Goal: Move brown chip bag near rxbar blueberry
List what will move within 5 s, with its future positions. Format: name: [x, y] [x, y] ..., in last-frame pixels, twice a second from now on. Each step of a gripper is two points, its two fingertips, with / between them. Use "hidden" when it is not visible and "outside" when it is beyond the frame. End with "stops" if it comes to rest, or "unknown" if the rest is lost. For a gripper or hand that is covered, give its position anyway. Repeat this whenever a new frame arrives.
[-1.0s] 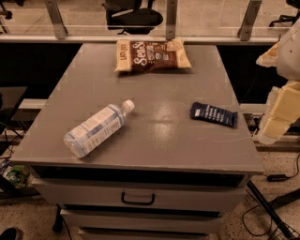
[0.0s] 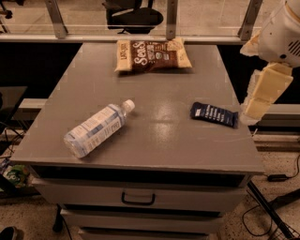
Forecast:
robot gripper with yellow fingers: [247, 121]/[242, 52] [222, 103]/[218, 43] [197, 88]/[197, 37] [185, 80]/[191, 36] [180, 73]/[187, 35] [177, 67]/[184, 35] [175, 64]/[180, 36] [170, 64]/[173, 39] [164, 65]/[169, 41] [163, 69]/[167, 44] [165, 70]/[169, 45]

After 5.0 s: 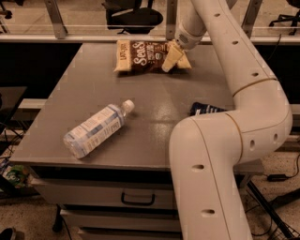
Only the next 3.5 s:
brown chip bag: [152, 56] [151, 56] [153, 56] [164, 57] [170, 63] [174, 72] [179, 80] [177, 88]
robot gripper with yellow fingers: [165, 70]/[169, 45] [168, 65]/[170, 50] [172, 57]/[172, 50] [182, 49]/[183, 43] [189, 52]/[190, 47] [194, 61]/[196, 55] [199, 70]/[202, 64] [195, 77]/[203, 61]

